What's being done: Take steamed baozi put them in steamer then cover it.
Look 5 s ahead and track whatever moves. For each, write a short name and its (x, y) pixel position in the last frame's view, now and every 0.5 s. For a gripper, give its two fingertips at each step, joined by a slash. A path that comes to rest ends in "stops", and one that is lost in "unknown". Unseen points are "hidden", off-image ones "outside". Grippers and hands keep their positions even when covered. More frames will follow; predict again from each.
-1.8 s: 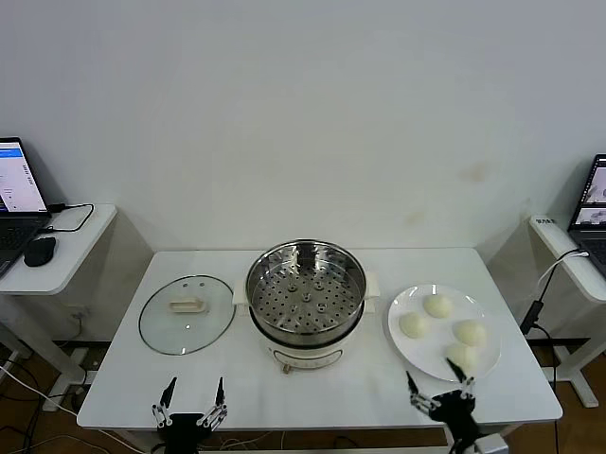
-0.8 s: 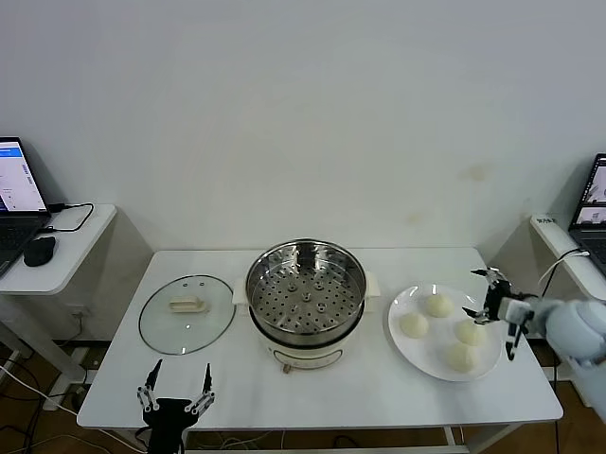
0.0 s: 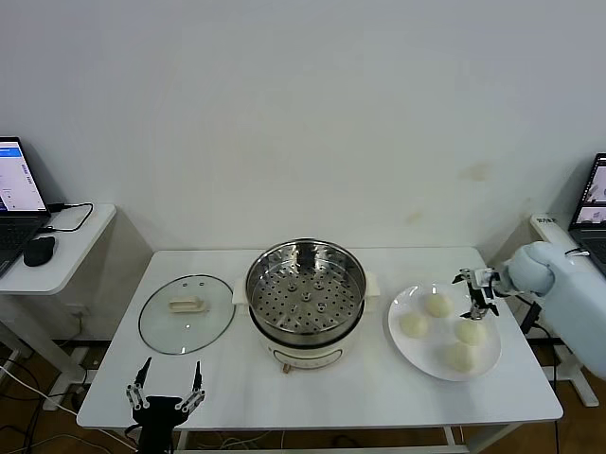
white baozi: (437, 305) (437, 305) (437, 305) (438, 304) (440, 287) (410, 247) (349, 236) (311, 250) (302, 262) (299, 269) (299, 270)
robot's left gripper: (149, 360)/(197, 364) (144, 358)/(191, 361) (143, 358)/(191, 361) (143, 358)/(191, 362) (148, 355)/(196, 359) (146, 352)/(195, 357) (144, 354)/(192, 357) (140, 352)/(189, 354) (140, 352)/(189, 354) (142, 353)/(191, 355) (146, 351)/(195, 353)
robot's right gripper: (451, 286)/(457, 318) (440, 288)/(446, 317) (436, 292)/(442, 319) (439, 295)/(443, 315) (440, 273)/(445, 295) (394, 220)/(402, 244) (322, 230)/(337, 251) (296, 248)/(316, 263) (292, 261)/(314, 271) (287, 258)/(317, 270) (317, 233)/(343, 258)

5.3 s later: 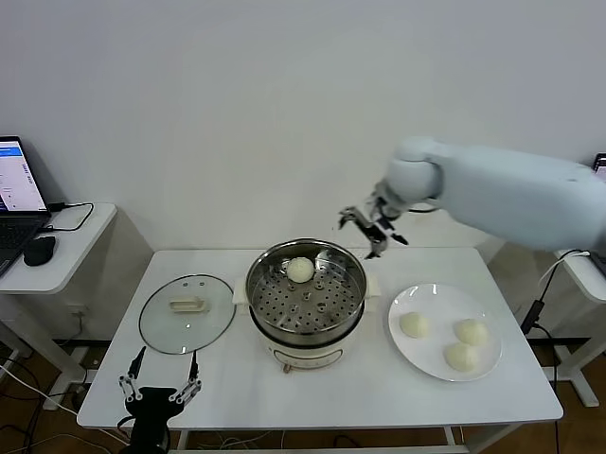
white baozi: (414, 324) (414, 324) (414, 324) (414, 324) (415, 322) (418, 307) (422, 293) (394, 284) (345, 279) (296, 274) (280, 287)
robot's left gripper: (145, 349)/(194, 353) (146, 350)/(195, 354) (139, 355)/(189, 358) (138, 356)/(187, 358) (136, 356)/(185, 359) (135, 355)/(185, 357) (133, 352)/(183, 355) (138, 348)/(187, 351) (132, 347)/(182, 349) stops
robot's right gripper: (370, 235)/(389, 267) (430, 271)/(442, 306) (431, 296)/(442, 330) (418, 310)/(428, 342) (411, 311)/(420, 340) (412, 315)/(419, 336) (423, 289)/(429, 311) (385, 238)/(388, 263) (327, 245)/(329, 270) (294, 270)/(295, 293) (281, 277)/(281, 301)

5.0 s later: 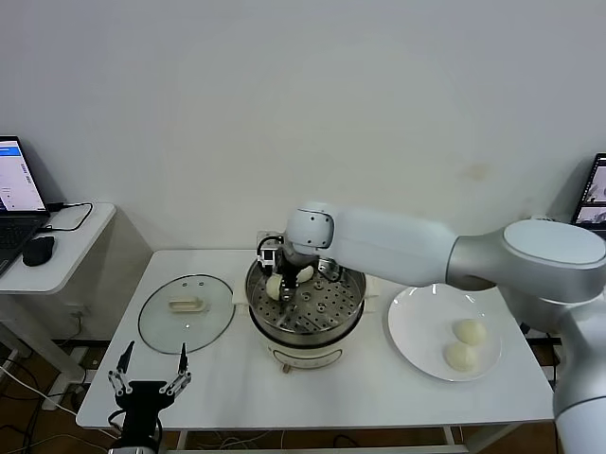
white baozi: (461, 357) (461, 357) (461, 357) (461, 357) (461, 357) (461, 357) (461, 357) (461, 354) (443, 331) (397, 285) (351, 256)
robot's left gripper: (133, 344)/(183, 345) (133, 345)/(183, 346) (134, 342)/(185, 344) (144, 343)/(193, 346) (147, 349)/(196, 352) (145, 352)/(194, 355) (145, 353)/(194, 355) (144, 352)/(193, 355) (143, 349)/(192, 351) (141, 346)/(191, 348) (133, 347)/(183, 348)
robot's right gripper: (281, 277)/(281, 301) (278, 278)/(278, 306) (308, 257)/(314, 290) (397, 263)/(409, 298) (447, 301)/(462, 336) (457, 331)/(472, 365) (459, 343)/(471, 373) (457, 346)/(466, 369) (457, 318)/(463, 341) (415, 244)/(421, 268) (333, 252)/(345, 275)

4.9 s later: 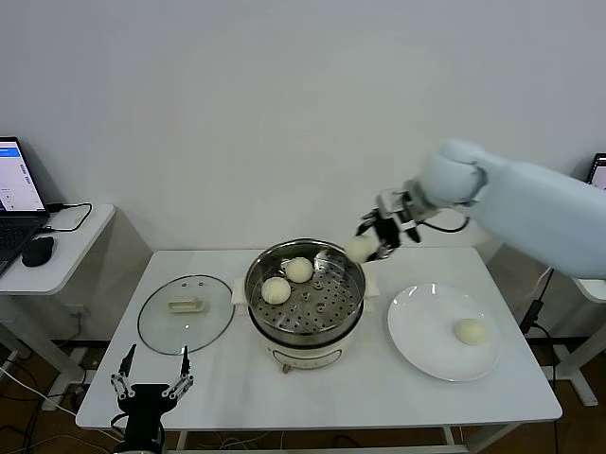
white baozi: (361, 248) (312, 287) (298, 309) (297, 313) stops
white baozi: (471, 332) (471, 332) (471, 332) (471, 332) (471, 332) (471, 332) (471, 332) (471, 332) (465, 320) (450, 291) (435, 261)
robot's right gripper: (347, 244)/(357, 267) (303, 282)/(321, 301) (287, 307)/(310, 318) (289, 298)/(323, 314) (352, 255)/(375, 286) (438, 269)/(450, 304) (477, 294)/(487, 328) (476, 312)/(484, 344) (471, 321)/(477, 345) (471, 306)/(476, 329) (440, 252)/(443, 276)

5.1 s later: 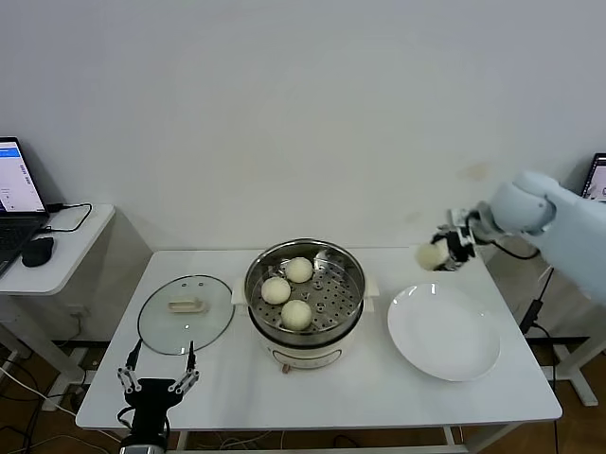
white baozi: (432, 255) (394, 267) (356, 278) (325, 288) stops
robot's left gripper: (141, 341)/(190, 344) (138, 342)/(187, 344) (137, 340)/(186, 341) (135, 340)/(185, 341) (136, 340)/(185, 341) (143, 339)/(192, 340) (151, 342)/(198, 344) (152, 340)/(198, 345) (157, 322)/(185, 340) (166, 301)/(177, 321) (168, 283)/(176, 304)
robot's right gripper: (428, 243)/(430, 268) (366, 246)/(368, 272) (340, 267)/(340, 291) (330, 278)/(329, 301) (332, 267)/(330, 300) (356, 257)/(350, 291) (366, 231)/(344, 263) (462, 279)/(425, 292) (527, 350)/(485, 352) (537, 378)/(494, 376) (538, 390)/(495, 386)

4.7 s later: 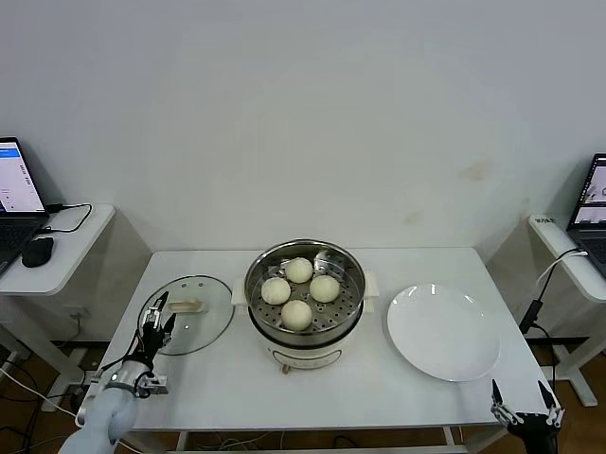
glass lid with cream handle: (187, 314) (187, 312) (187, 310) (185, 308) (176, 304) (177, 298) (197, 292) (221, 286) (257, 286) (292, 286) (306, 287)
robot's left gripper: (166, 293)/(174, 314) (171, 278)/(178, 300) (173, 270)/(180, 291) (179, 279)/(182, 289) (174, 281)/(174, 282) (152, 274)/(153, 275) (159, 254)/(160, 256) (213, 255)/(215, 258) (261, 253)/(262, 255) (296, 254)/(297, 256) (303, 253)/(303, 256)
robot's right gripper: (538, 383)/(495, 380) (538, 392)/(495, 389) (536, 396)/(493, 393) (532, 397)/(489, 394) (529, 396)/(487, 394) (519, 391)/(477, 391) (506, 383)/(464, 385) (490, 380)/(448, 383) (476, 379)/(435, 385) (469, 380)/(429, 387) (464, 382)/(425, 389)

